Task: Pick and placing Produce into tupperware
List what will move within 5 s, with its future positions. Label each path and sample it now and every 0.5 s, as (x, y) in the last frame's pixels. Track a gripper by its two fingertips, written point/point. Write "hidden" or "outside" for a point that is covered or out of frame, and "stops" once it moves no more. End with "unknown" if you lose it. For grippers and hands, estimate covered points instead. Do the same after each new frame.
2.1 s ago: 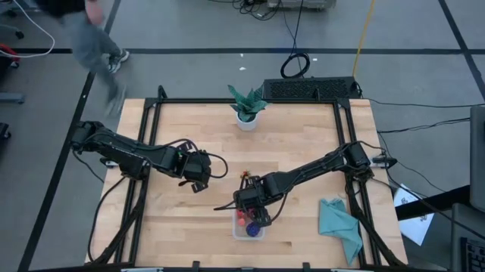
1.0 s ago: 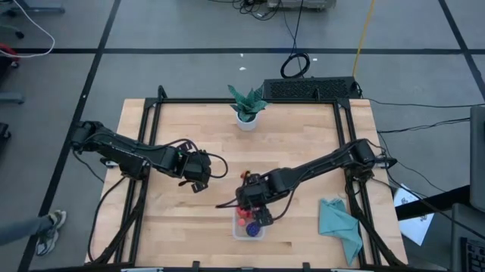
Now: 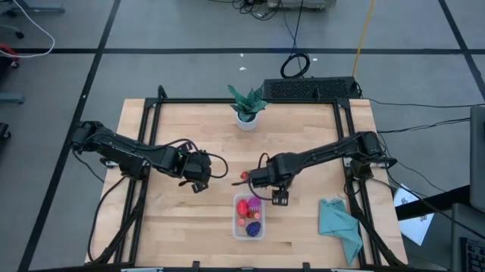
robot's right gripper: (281, 191)/(283, 179) (279, 187)/(284, 175) (282, 188)/(287, 177) (283, 186)/(289, 176) (287, 185)/(293, 175) (287, 185)/(292, 175) (287, 184)/(292, 176) (287, 184)/(292, 176) (285, 182)/(289, 174) (289, 183)/(293, 175) (289, 184)/(293, 176)

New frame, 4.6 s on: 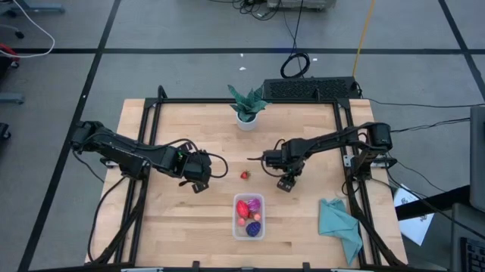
robot's left gripper: (201, 163)/(205, 170) (201, 163)/(205, 170) (201, 163)/(205, 170) (201, 163)/(205, 170) (201, 163)/(205, 170) (202, 163)/(205, 170) (201, 161)/(204, 169) (195, 160)/(199, 168) (194, 155)/(198, 163) stops
robot's right gripper: (290, 183)/(295, 175) (289, 184)/(293, 176) (289, 183)/(292, 176) (289, 182)/(292, 177) (289, 182)/(291, 177) (278, 181)/(281, 176) (263, 205)/(265, 199) (256, 217)/(256, 212) stops

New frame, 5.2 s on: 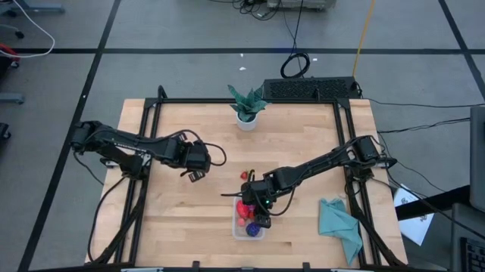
robot's left gripper: (194, 152)/(197, 160) (194, 152)/(197, 160) (194, 152)/(197, 160) (193, 152)/(197, 160) (195, 152)/(199, 160) (215, 161)/(217, 169) (228, 167)/(229, 175) (234, 169)/(235, 177) (238, 172)/(239, 180) (242, 170)/(242, 179) (243, 169)/(244, 179)
robot's right gripper: (255, 220)/(255, 214) (255, 220)/(255, 214) (254, 221)/(255, 213) (248, 224)/(247, 217) (269, 193)/(270, 185) (277, 167)/(279, 159) stops

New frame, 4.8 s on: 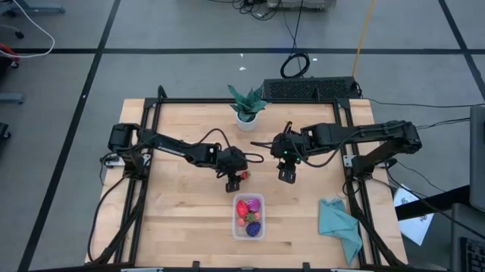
red toy strawberry: (245, 175) (245, 175) (245, 175) (244, 174) (243, 173) (238, 185) (231, 199) hidden hidden hidden hidden
robot's left gripper: (243, 169)/(244, 179) (244, 170)/(245, 180) (245, 170)/(246, 180) (245, 172)/(245, 179) (244, 171)/(245, 178) (237, 166)/(237, 174) (232, 194)/(231, 202) (239, 207)/(237, 216) (249, 218)/(246, 226) (248, 221)/(245, 229) (247, 216)/(246, 224)
robot's right gripper: (278, 167)/(279, 159) (277, 167)/(279, 159) (275, 166)/(277, 159) (275, 166)/(277, 158) (275, 166)/(277, 158) (279, 159)/(282, 151) (281, 146)/(285, 139) (281, 131)/(286, 125) (286, 129)/(291, 123) stops

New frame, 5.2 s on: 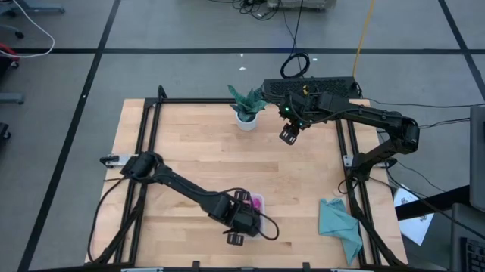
robot's left gripper: (248, 215)/(246, 224) (248, 212)/(246, 223) (237, 184)/(237, 196) (208, 156)/(210, 169) (192, 153)/(193, 167) (179, 154)/(183, 167) (182, 166)/(184, 177) (189, 176)/(190, 186) (204, 178)/(204, 188) (213, 165)/(213, 176) (194, 157)/(194, 167)
robot's right gripper: (287, 129)/(291, 123) (287, 129)/(291, 123) (290, 131)/(295, 125) (306, 125)/(310, 118) (335, 125)/(337, 119) (336, 138)/(336, 131) (348, 148)/(346, 141) (337, 154)/(334, 147) (316, 160)/(312, 154) (310, 164)/(307, 157) (312, 165)/(309, 158)

